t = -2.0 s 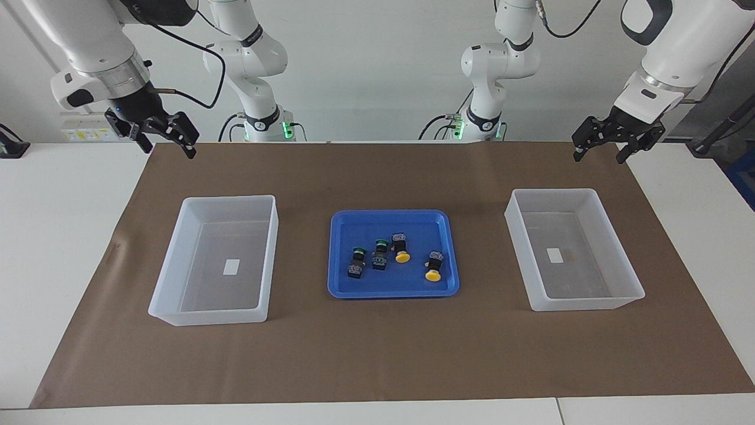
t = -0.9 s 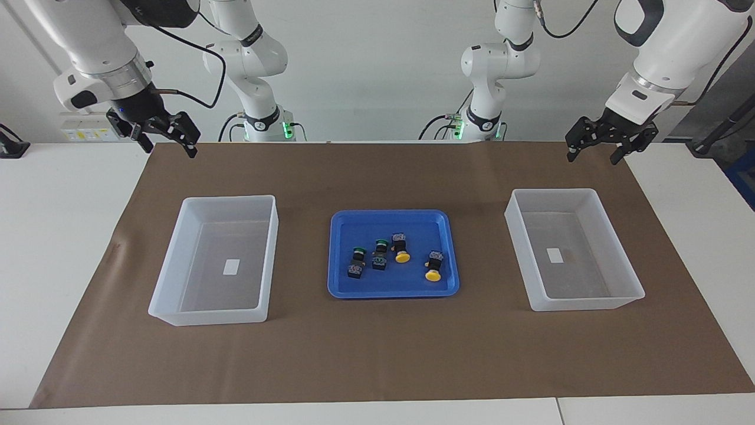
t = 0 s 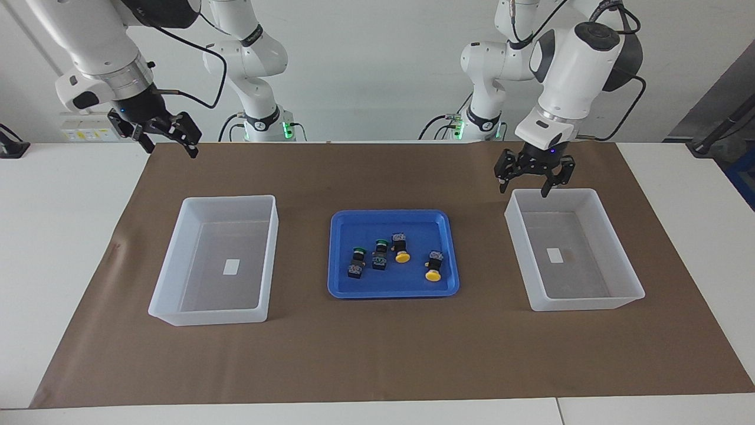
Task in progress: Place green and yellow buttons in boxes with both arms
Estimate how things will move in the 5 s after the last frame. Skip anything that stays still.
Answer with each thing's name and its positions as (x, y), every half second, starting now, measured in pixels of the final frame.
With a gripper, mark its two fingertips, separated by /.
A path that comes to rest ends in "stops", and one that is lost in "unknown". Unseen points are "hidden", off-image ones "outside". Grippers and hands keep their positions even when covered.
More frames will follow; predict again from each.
yellow push button: (434, 267) (434, 267) (434, 267) (434, 267) (434, 267) (437, 266) (447, 262) (499, 260) (587, 266) (586, 276) (585, 277)
robot's left gripper: (498, 195)/(536, 199) (454, 227)/(491, 234) (433, 243)/(467, 249) (419, 251)/(447, 256) (419, 254)/(446, 258) (416, 255)/(441, 259) (427, 256)/(441, 258) (484, 244)/(500, 244) (574, 254)/(591, 254) (573, 270)/(588, 269) (564, 284)/(579, 284)
robot's right gripper: (152, 150)/(193, 154) (152, 150)/(193, 155) (152, 150)/(193, 155) (152, 150)/(193, 154) (152, 150)/(193, 154) (152, 150)/(193, 154) (155, 151)/(197, 155) (211, 171)/(252, 175) (293, 238)/(330, 242) (336, 262)/(369, 268) (339, 268)/(372, 273)

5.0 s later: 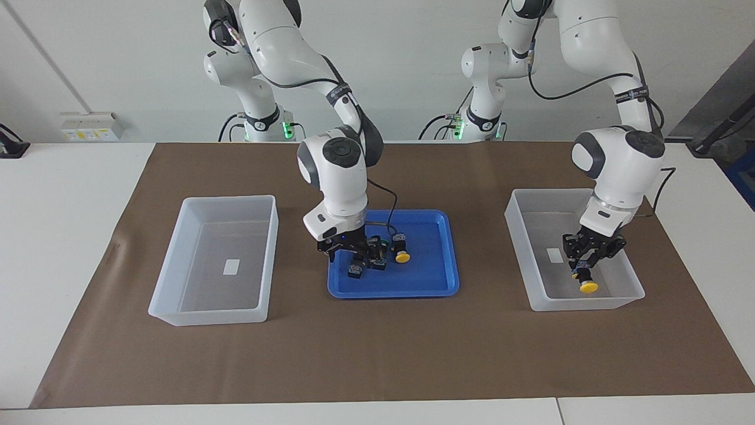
yellow push button: (585, 277) (571, 288) stops
yellow push button: (401, 248) (401, 248) (401, 248) (401, 248) (401, 248) (401, 248) (401, 248) (401, 248) (422, 244) (510, 244) (591, 256)
green push button: (356, 262) (356, 262) (356, 262) (337, 259) (260, 251) (204, 268) (213, 276) stops
robot's left gripper: (564, 284)/(579, 284) (556, 282)/(590, 282) (555, 251)/(592, 252) (496, 241)/(532, 243) (421, 234)/(454, 237) (389, 239)/(421, 242) (387, 240)/(413, 241) (392, 242)/(405, 242) (413, 236)/(426, 235) (498, 235)/(512, 234) (581, 248)/(596, 247)
robot's right gripper: (339, 268)/(372, 273) (341, 269)/(370, 274) (347, 272)/(363, 275) (337, 267)/(352, 270) (231, 260)/(249, 261) (192, 280)/(209, 278) (202, 283)/(218, 282) (194, 281)/(232, 278) (227, 250)/(267, 249) (317, 243)/(353, 243) (366, 259)/(399, 262)

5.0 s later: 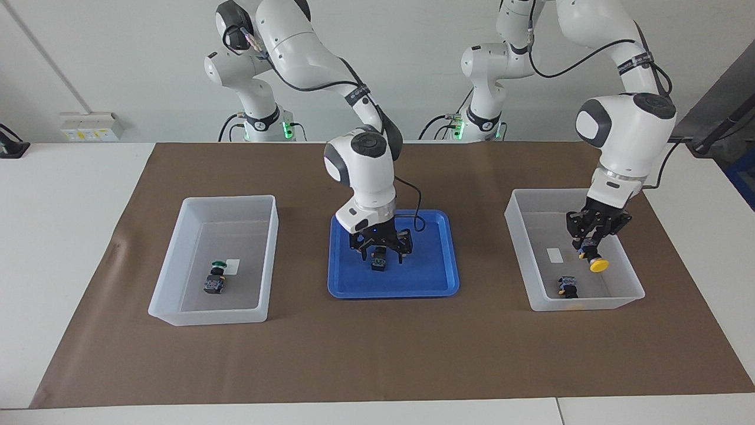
yellow push button: (593, 256) (604, 271) (595, 281) (589, 287) stops
green push button: (380, 255) (380, 255) (376, 256) (338, 253) (251, 254) (230, 251) (233, 251) (233, 253) stops
robot's left gripper: (582, 248)/(598, 247) (592, 262)/(607, 261) (583, 278)/(598, 279) (577, 282)/(592, 282) (571, 283)/(602, 284) (571, 261)/(608, 263) (564, 213)/(602, 216) (564, 178)/(604, 181) (571, 177)/(613, 180) (570, 175)/(611, 178) (574, 172)/(615, 174)
robot's right gripper: (366, 260)/(399, 263) (365, 260)/(396, 262) (371, 258)/(386, 259) (334, 255)/(350, 256) (225, 249)/(243, 247) (223, 253)/(239, 251) (224, 254)/(240, 252) (209, 255)/(244, 251) (185, 228)/(225, 229) (152, 166)/(194, 170) (138, 155)/(179, 162)

